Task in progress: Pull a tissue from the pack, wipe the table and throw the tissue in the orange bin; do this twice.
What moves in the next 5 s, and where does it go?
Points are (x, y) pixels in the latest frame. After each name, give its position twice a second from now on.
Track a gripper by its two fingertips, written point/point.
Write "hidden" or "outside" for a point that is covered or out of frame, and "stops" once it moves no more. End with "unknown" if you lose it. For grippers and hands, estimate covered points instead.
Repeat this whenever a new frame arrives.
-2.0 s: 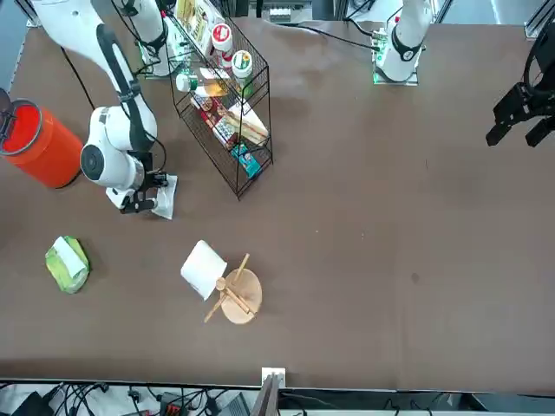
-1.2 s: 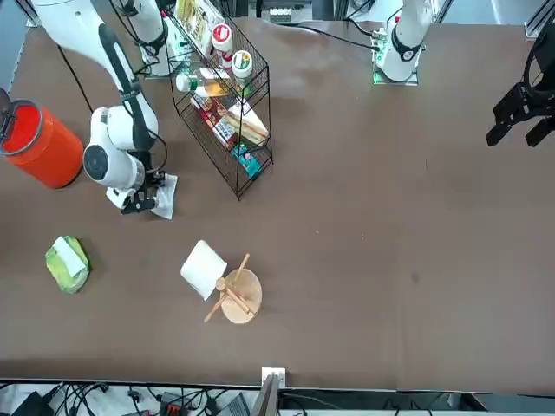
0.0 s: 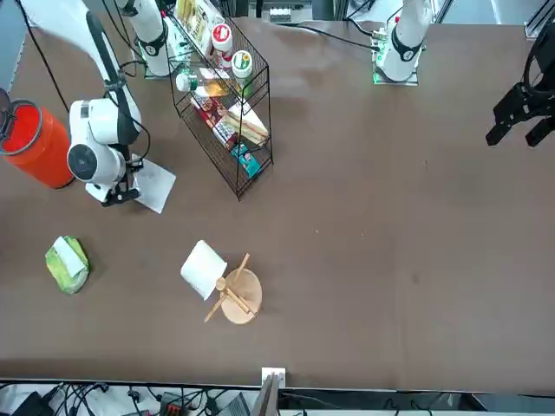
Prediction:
left gripper: (143, 163)/(142, 167) (143, 163)/(142, 167) (165, 172)/(164, 176) (173, 178)/(172, 182) (170, 179)/(170, 183) (168, 180)/(167, 185) (161, 181)/(160, 185) (166, 184)/(166, 188) (172, 186)/(171, 190) (168, 187)/(167, 191) (146, 179)/(146, 184)

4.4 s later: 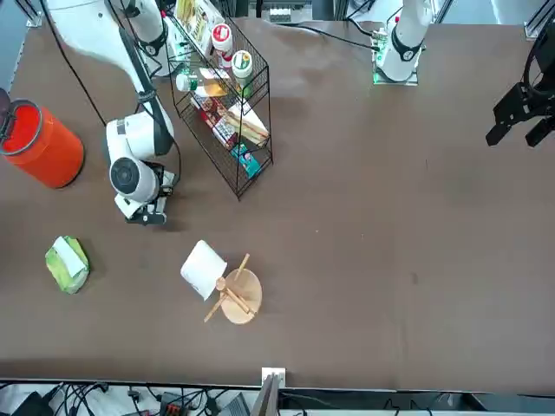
white tissue: (156, 190) (151, 190) (126, 182) (92, 166) (53, 146) (20, 132) hidden (1, 118) (1, 123) (2, 127) hidden
left gripper: (173, 188)/(172, 192) (154, 182)/(154, 186) (124, 170)/(124, 175) (84, 153)/(84, 158) (38, 131)/(39, 137) (17, 122)/(18, 127) outside outside outside outside outside

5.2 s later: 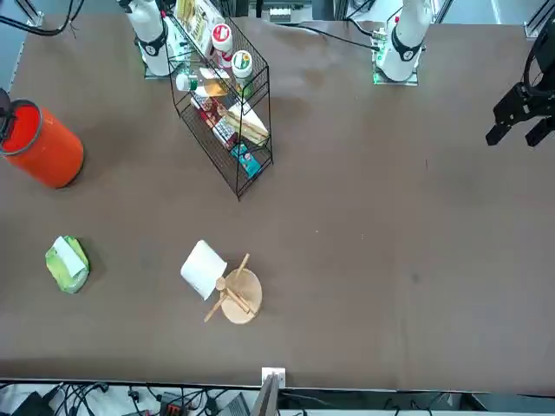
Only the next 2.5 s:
left gripper: outside outside outside (40, 146)/(8, 153) (49, 153)/(14, 153) (67, 144)/(31, 143)

